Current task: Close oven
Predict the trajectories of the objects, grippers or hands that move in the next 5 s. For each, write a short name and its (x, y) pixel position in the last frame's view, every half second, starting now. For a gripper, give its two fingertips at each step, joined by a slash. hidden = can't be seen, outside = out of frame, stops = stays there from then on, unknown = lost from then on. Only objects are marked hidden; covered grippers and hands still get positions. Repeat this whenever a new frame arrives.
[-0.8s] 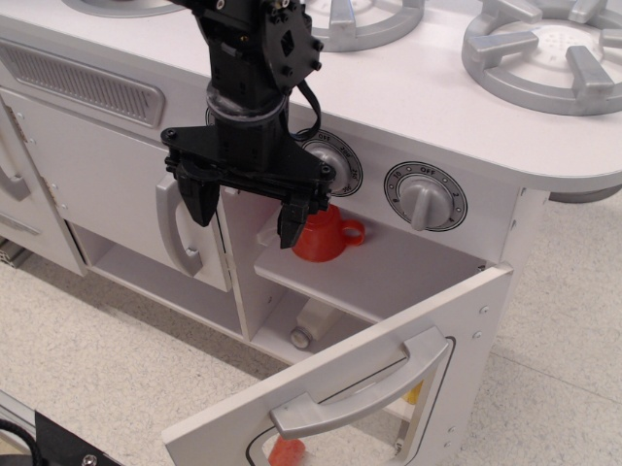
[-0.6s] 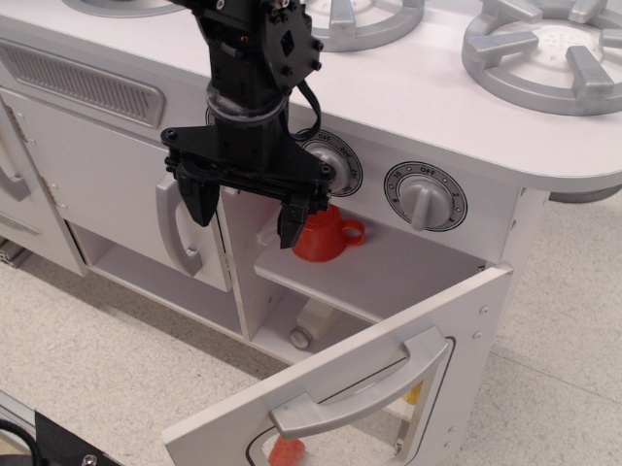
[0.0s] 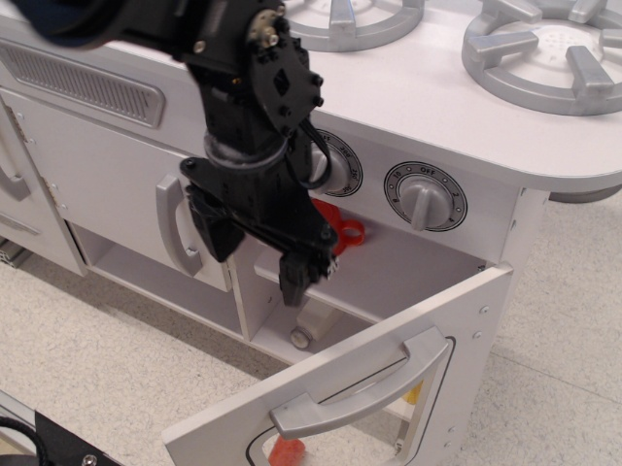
white oven door with window and grey handle: (345, 429) (343, 426) (335, 412) (328, 390) (329, 349) (329, 349) (331, 341) (340, 322) (348, 307) stops
black robot gripper: (221, 261)/(291, 305) (229, 291)/(282, 352) (233, 291)/(281, 353) (234, 279)/(281, 339) (225, 230)/(280, 283) (221, 314)/(280, 371) (224, 320)/(288, 363) (234, 293)/(301, 324) (240, 274)/(308, 299) (216, 256)/(289, 281) (195, 236)/(272, 261)

